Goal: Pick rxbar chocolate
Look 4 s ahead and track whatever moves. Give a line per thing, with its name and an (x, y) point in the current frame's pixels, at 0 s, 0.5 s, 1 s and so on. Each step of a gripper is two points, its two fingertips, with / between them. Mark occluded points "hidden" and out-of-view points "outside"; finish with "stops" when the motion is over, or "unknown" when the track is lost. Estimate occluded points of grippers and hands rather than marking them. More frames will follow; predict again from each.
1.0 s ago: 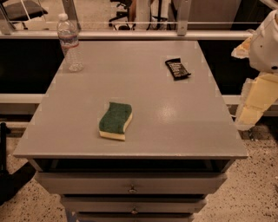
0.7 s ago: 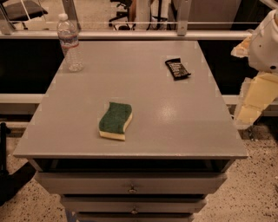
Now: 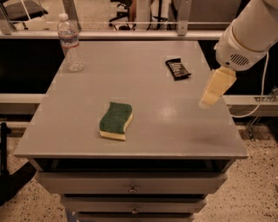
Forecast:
black chocolate rxbar: (178, 69) (178, 69) (178, 69) (178, 69) (178, 69) (178, 69) (177, 70) (172, 68) (162, 59)
robot gripper: (203, 105)/(219, 55) (180, 85)/(201, 54) (169, 75)/(193, 53) (164, 73)/(189, 55) (161, 73)/(186, 59) (164, 75)/(184, 66) (167, 73)/(179, 67) (166, 69)/(173, 65) (156, 60)/(163, 55)

